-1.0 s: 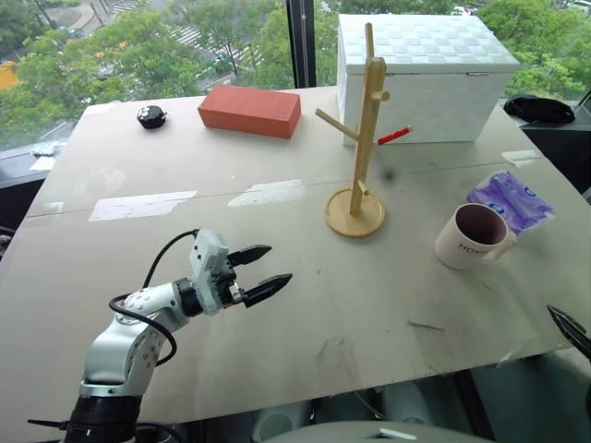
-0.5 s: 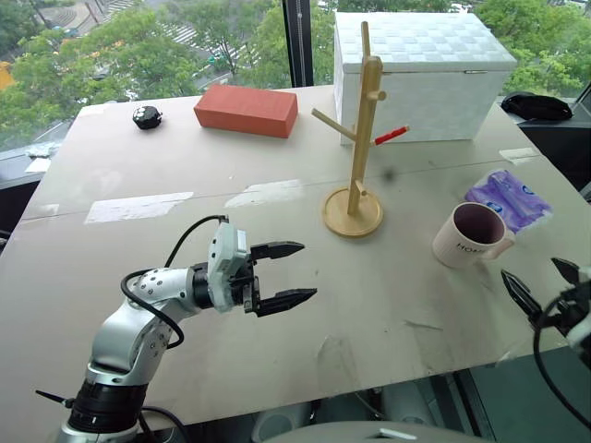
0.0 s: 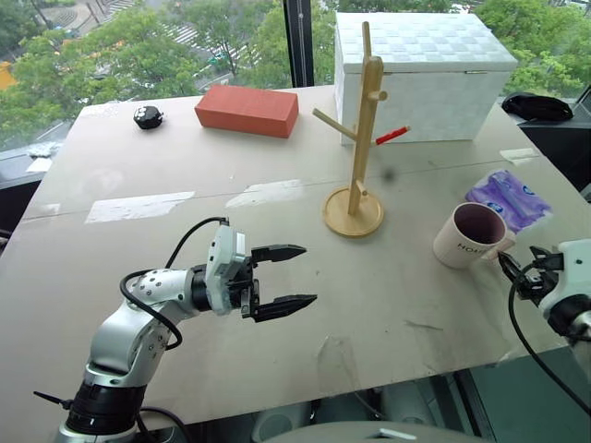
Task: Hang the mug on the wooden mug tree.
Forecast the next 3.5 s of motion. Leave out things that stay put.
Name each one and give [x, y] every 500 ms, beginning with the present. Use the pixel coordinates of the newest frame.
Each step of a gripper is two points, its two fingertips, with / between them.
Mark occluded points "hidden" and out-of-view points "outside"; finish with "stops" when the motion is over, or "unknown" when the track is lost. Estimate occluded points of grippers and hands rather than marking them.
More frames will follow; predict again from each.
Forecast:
pale pink mug: [472, 236] [475, 247] [460, 207] [450, 173] [420, 150] [400, 157] [380, 168] [386, 171]
left gripper: [307, 249]/[318, 296] [307, 249]/[318, 296] [280, 210]/[299, 253] [268, 209]/[277, 257] [314, 166]/[352, 220] [304, 168]/[337, 212] [272, 187]/[295, 223] [247, 220]/[263, 257]
right gripper: [499, 252]/[530, 246] [496, 258]/[505, 253] [484, 209]/[489, 200] [464, 153]/[467, 145] [428, 125]/[430, 117] [403, 130]/[405, 122] [381, 139]/[383, 129] [426, 154]/[444, 110]

